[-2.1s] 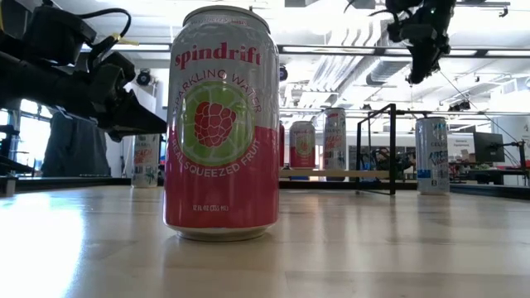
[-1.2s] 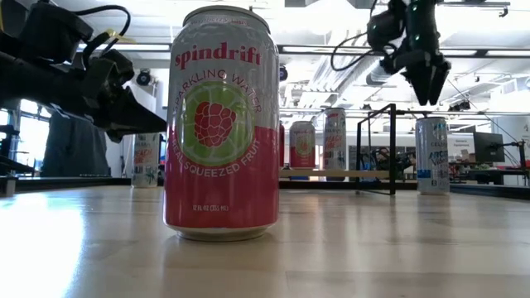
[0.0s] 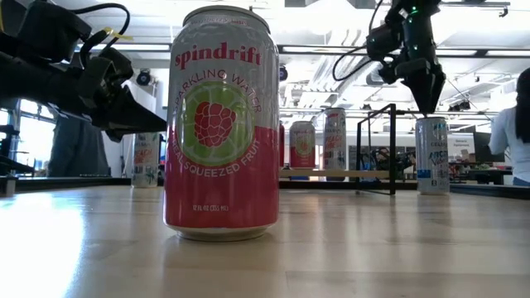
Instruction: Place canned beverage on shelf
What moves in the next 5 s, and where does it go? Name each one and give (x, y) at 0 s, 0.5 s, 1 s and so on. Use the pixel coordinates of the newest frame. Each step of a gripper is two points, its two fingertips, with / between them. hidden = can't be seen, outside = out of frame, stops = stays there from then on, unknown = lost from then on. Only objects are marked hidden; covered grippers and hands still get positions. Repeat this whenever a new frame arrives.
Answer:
white and blue slim Celsius can: (432, 156) (432, 156) (427, 156) (426, 156) (428, 151) (432, 136) (407, 54) (361, 47) (301, 112) hidden hidden
robot's left gripper: (169, 127)/(169, 127) (169, 127)/(169, 127) (169, 127)/(169, 127) (169, 127)/(169, 127) (169, 127)/(169, 127) (168, 126)/(168, 126) (168, 127)/(168, 126) (174, 117)/(174, 117) (172, 113)/(172, 113) stops
robot's right gripper: (423, 114)/(430, 114) (445, 141)/(448, 141) (425, 133)/(429, 134) (425, 133)/(428, 134) (426, 132)/(428, 133) (434, 108)/(440, 111) (418, 31)/(426, 45) (372, 17)/(381, 37) (293, 89)/(307, 98) (264, 114)/(278, 119) (254, 114)/(269, 117)

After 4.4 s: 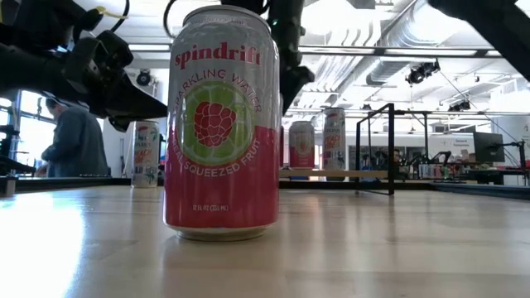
robot's left gripper: (170, 111)/(170, 111) (170, 112)/(170, 111) (169, 112)/(168, 107) (167, 110)/(165, 105) (179, 87)/(179, 86) (228, 72)/(229, 71) (234, 73)/(241, 65) (241, 98)/(254, 93) (246, 104)/(258, 101) (251, 109)/(265, 106) (261, 117)/(272, 114)
robot's right gripper: (267, 109)/(282, 115) (255, 114)/(270, 118) (262, 98)/(273, 101) (291, 81)/(293, 76) (300, 95)/(300, 95) (313, 61)/(313, 61) (319, 58)/(319, 58) (318, 65)/(318, 65) stops

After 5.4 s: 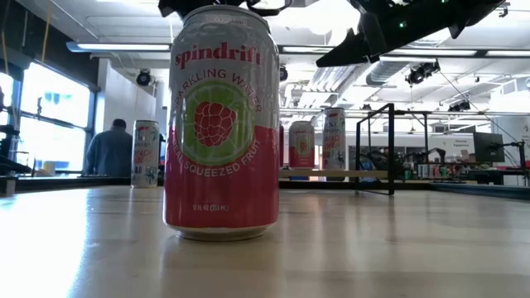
robot's left gripper: (257, 113)/(266, 110) (249, 88)/(259, 82) (236, 86)/(244, 81) (227, 95)/(235, 92) (234, 104)/(241, 102) (235, 111)/(242, 110) (235, 111)/(243, 109) (235, 110)/(243, 109) (234, 110)/(244, 108) (231, 88)/(240, 85) (225, 69)/(232, 62)

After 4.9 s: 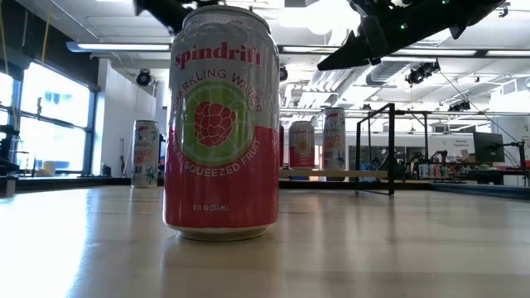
robot's left gripper: (228, 73)/(236, 67) (212, 61)/(212, 42) (216, 45)/(208, 14) (205, 39)/(205, 37) (162, 57)/(162, 57) (141, 95)/(145, 95) (143, 111)/(155, 114) (142, 118)/(157, 118) (141, 118)/(157, 119) (139, 133)/(154, 134) (143, 131)/(153, 131)

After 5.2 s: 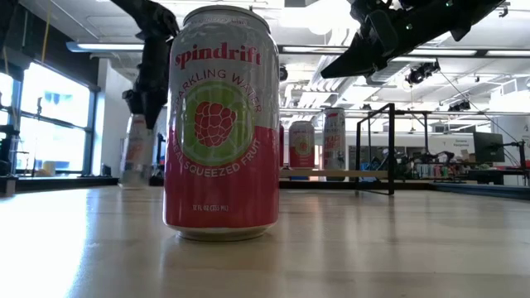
white and orange slim peach Celsius can: (137, 151) (125, 108) (154, 101) (253, 113) (275, 137) (276, 144) stops
robot's left gripper: (138, 128)/(147, 127) (124, 88)/(134, 83) (153, 78)/(162, 68) (236, 93)/(248, 81) (260, 119)/(276, 110) (256, 122)/(278, 110) (258, 120)/(278, 107) (257, 113)/(275, 96) (273, 71)/(288, 52) (243, 79)/(251, 50) (217, 101)/(218, 67)
robot's right gripper: (322, 75)/(322, 75) (322, 76)/(322, 76) (332, 88)/(332, 88) (363, 66)/(363, 66) (373, 64)/(373, 64) (373, 65)/(373, 65) (373, 65)/(373, 65) (376, 64)/(376, 64) (351, 84)/(351, 85) (313, 102)/(323, 106) (282, 99)/(303, 104)

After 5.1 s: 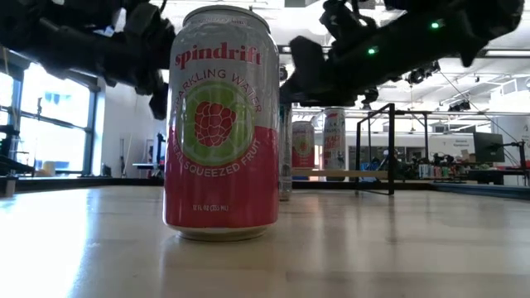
white and orange slim peach Celsius can: (275, 145) (271, 145) (264, 145) hidden hidden hidden (267, 145) hidden hidden hidden hidden
robot's left gripper: (215, 104)/(217, 71) (214, 104)/(217, 70) (214, 123)/(221, 97) (221, 137)/(229, 114) (219, 146)/(231, 131) (233, 130)/(244, 112) (238, 128)/(247, 107) (229, 139)/(234, 119) (225, 139)/(230, 120) (218, 139)/(222, 121) (212, 130)/(215, 109)
robot's right gripper: (277, 98)/(300, 103) (257, 91)/(281, 98) (253, 100)/(275, 102) (276, 88)/(289, 88) (294, 94)/(299, 97) (280, 105)/(280, 106) (281, 110)/(281, 110) (290, 113)/(290, 113) (291, 104)/(297, 106) (297, 109)/(302, 111) (281, 83)/(295, 97)

